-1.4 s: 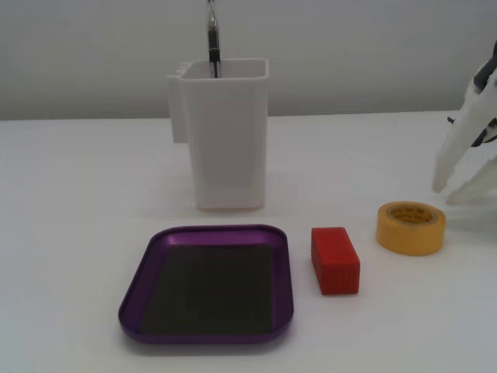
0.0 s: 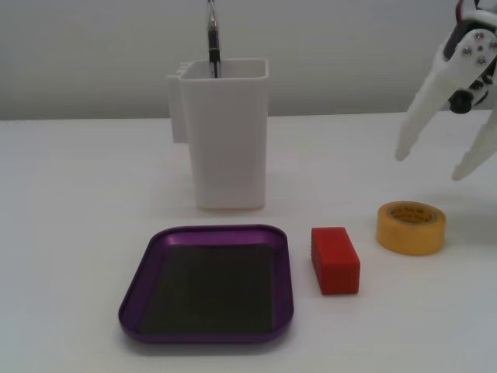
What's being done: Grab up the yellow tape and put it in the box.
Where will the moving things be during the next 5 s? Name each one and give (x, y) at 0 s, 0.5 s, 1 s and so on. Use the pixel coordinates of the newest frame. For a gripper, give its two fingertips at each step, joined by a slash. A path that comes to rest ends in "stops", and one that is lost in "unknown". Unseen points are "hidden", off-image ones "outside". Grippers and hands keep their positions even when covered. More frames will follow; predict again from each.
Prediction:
yellow tape roll: (411, 228) (413, 229) (416, 230) (419, 147) (309, 117) (244, 188) (231, 224) (227, 244) (226, 249) stops
white robot gripper: (400, 159)/(455, 179) (412, 194)/(466, 207) (424, 229)/(478, 235) (426, 154)/(459, 167) (316, 126)/(347, 146) (253, 198)/(280, 207) (235, 221)/(274, 226) (225, 226)/(278, 231) outside outside (401, 166)/(440, 197)

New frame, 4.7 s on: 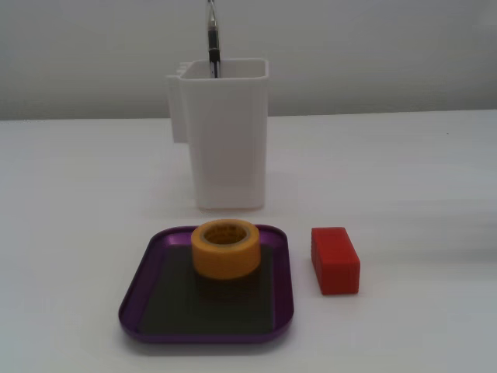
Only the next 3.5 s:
white robot gripper: outside (401, 166)/(440, 197) (430, 188)/(453, 206) (437, 192)/(452, 206) stops

